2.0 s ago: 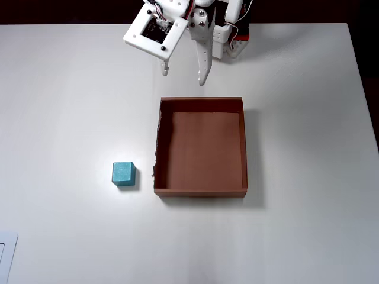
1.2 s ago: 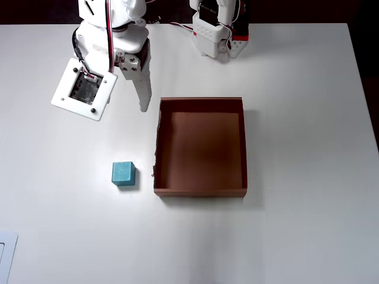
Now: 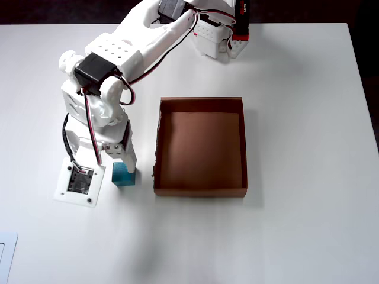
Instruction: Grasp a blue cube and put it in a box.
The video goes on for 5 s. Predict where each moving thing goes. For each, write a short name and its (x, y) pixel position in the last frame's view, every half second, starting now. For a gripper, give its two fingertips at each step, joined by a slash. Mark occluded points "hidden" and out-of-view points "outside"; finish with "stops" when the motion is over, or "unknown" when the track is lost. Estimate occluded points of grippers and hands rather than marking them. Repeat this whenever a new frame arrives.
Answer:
blue cube: (124, 173) (124, 173) (124, 173) (124, 173) (123, 174) (119, 174) (118, 169) (119, 163) (132, 148) (162, 133) (200, 122)
white robot gripper: (99, 166)/(131, 172) (102, 168)/(134, 173) (104, 170)/(137, 174) (107, 172)/(140, 175) (108, 173)/(135, 176) (107, 172)/(131, 176) (106, 168)/(130, 172) (106, 162)/(131, 166) (119, 147)/(146, 152) (148, 132)/(177, 136) (187, 120)/(217, 123)

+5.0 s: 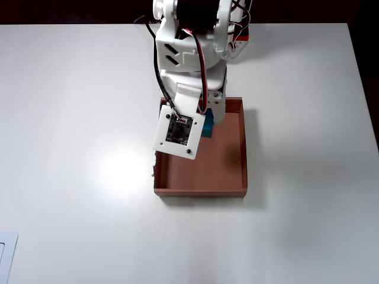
blue cube: (200, 122) (202, 132) (203, 139) (200, 143) (197, 147) stops
white robot gripper: (187, 120)/(217, 123) (190, 132)/(217, 135) (191, 141)/(217, 144) (188, 144)/(213, 147) (186, 147)/(210, 150) (186, 146)/(213, 149) (186, 145)/(222, 148) (184, 134)/(230, 137) (184, 111)/(224, 117) (187, 94)/(214, 101) (192, 90)/(216, 96)

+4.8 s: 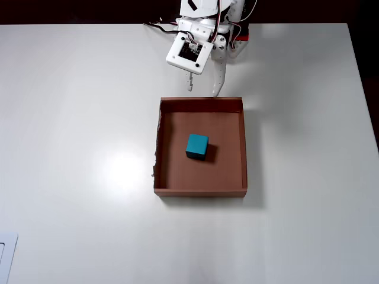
white robot gripper: (190, 91)/(215, 96) (195, 90)/(219, 95) (193, 97)/(217, 103) (195, 98)/(218, 103) (196, 97)/(219, 101) stops

